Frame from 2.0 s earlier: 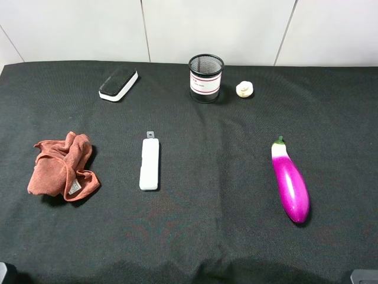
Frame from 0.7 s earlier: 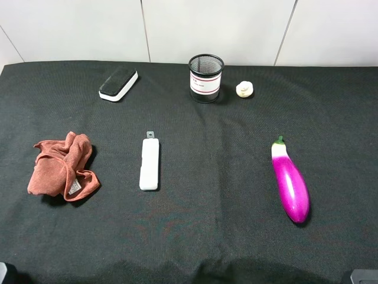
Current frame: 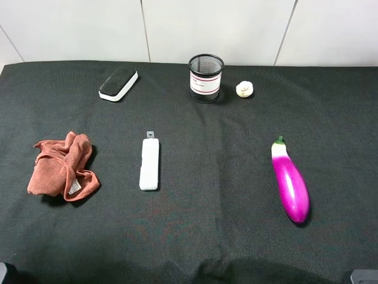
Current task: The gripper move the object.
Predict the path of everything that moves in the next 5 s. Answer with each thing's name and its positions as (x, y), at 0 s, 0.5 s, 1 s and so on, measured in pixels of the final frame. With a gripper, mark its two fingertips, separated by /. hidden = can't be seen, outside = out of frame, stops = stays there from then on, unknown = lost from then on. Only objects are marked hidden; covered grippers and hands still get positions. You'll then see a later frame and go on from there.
black robot gripper: outside outside (30, 80)/(29, 78) (63, 69)/(61, 67) (98, 69)/(96, 67) (114, 75)/(111, 74) (123, 83)/(110, 78) (131, 90)/(107, 81) (131, 93)/(108, 84) (130, 93)/(110, 84) (129, 91)/(109, 83)

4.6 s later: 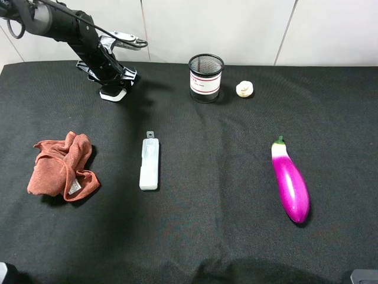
black and white board eraser: (119, 84) (117, 82) (117, 71) (116, 60) (124, 53) (151, 54) (188, 70) (217, 89) (236, 110) (245, 133) (251, 152)
black robot gripper: (129, 92)/(110, 84) (129, 90)/(109, 82) (128, 81)/(107, 72) (128, 71)/(105, 63) (137, 65)/(113, 57) (163, 67)/(139, 57) (200, 83)/(173, 71) (231, 103)/(202, 90) (252, 123)/(221, 110) (260, 145)/(230, 133) (267, 162)/(236, 150)

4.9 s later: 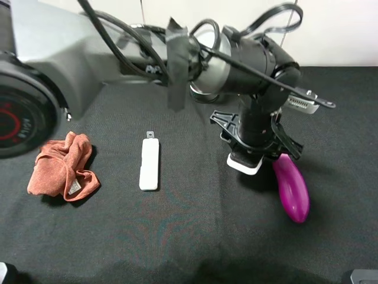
black and white board eraser: (251, 150) (249, 156) (248, 162) (246, 168) stops
black robot gripper: (267, 161)/(237, 150) (269, 165)/(234, 152) (271, 169)/(231, 154) (273, 173)/(228, 157) (273, 171)/(227, 154) (273, 169)/(227, 150) (268, 151)/(221, 126) (267, 118)/(219, 88) (248, 109)/(204, 74) (197, 116)/(169, 89) (119, 128)/(107, 112)

